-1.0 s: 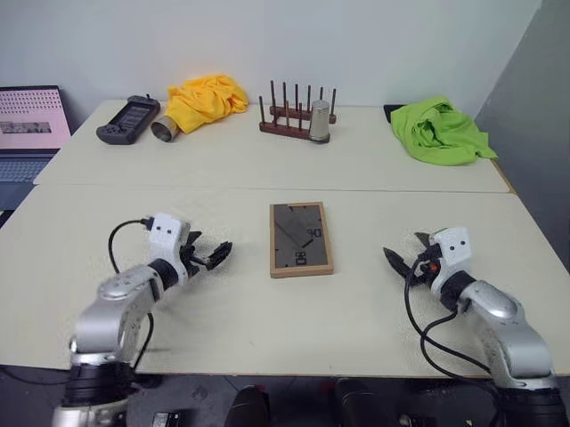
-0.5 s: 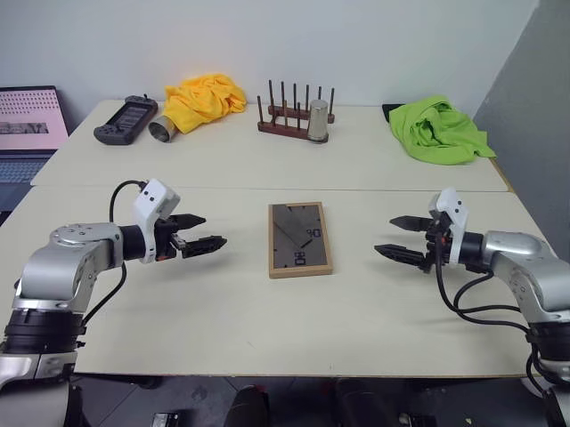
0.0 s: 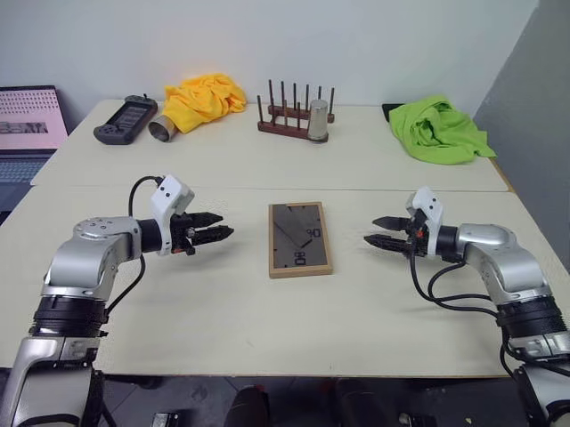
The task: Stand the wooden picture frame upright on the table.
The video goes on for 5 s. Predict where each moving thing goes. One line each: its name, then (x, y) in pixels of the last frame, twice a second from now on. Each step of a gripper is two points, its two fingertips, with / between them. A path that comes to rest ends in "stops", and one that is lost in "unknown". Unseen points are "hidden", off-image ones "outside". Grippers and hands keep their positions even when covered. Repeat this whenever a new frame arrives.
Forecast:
wooden picture frame: (299, 239) (299, 239) (304, 252) (309, 278) (309, 278) (300, 277) (282, 268) (282, 263) (289, 231) stops
left gripper: (234, 230)/(224, 218) (260, 230)/(258, 228) (272, 248)/(271, 246) (274, 274)/(273, 271) (266, 276)/(264, 277) (276, 285)/(271, 286) (281, 284)/(276, 286) (275, 279)/(270, 282) (284, 252)/(279, 255) (283, 248)/(278, 252) (280, 247)/(275, 251)
right gripper: (363, 238)/(372, 222) (338, 232)/(340, 230) (332, 243)/(334, 241) (340, 270)/(341, 269) (347, 274)/(349, 272) (333, 278)/(334, 277) (323, 267)/(325, 265) (334, 251)/(336, 249) (303, 230)/(313, 211) (293, 242)/(306, 215) (326, 249)/(334, 218)

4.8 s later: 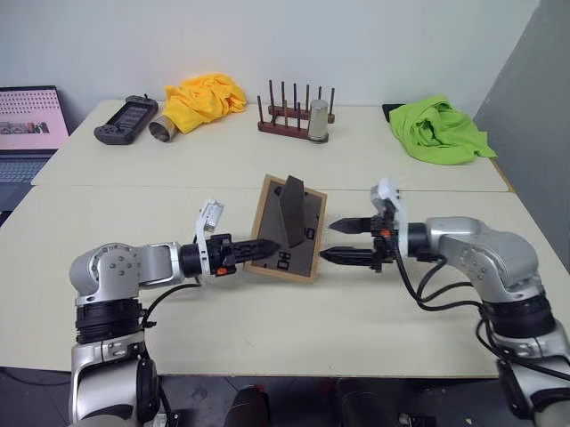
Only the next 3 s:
wooden picture frame: (286, 229) (289, 231) (292, 238) (298, 216) (301, 205) (303, 202) (305, 202)
left gripper: (280, 246)/(274, 250) (281, 247)/(276, 252) (285, 254)/(280, 259) (260, 226)/(253, 233) (251, 223)/(233, 218) (252, 230)/(224, 214) (253, 228)/(225, 213)
right gripper: (319, 254)/(329, 226) (337, 242)/(341, 206) (318, 236)/(313, 207) (320, 226)/(321, 208) (313, 224)/(318, 215) (315, 240)/(326, 227) (330, 259)/(347, 236)

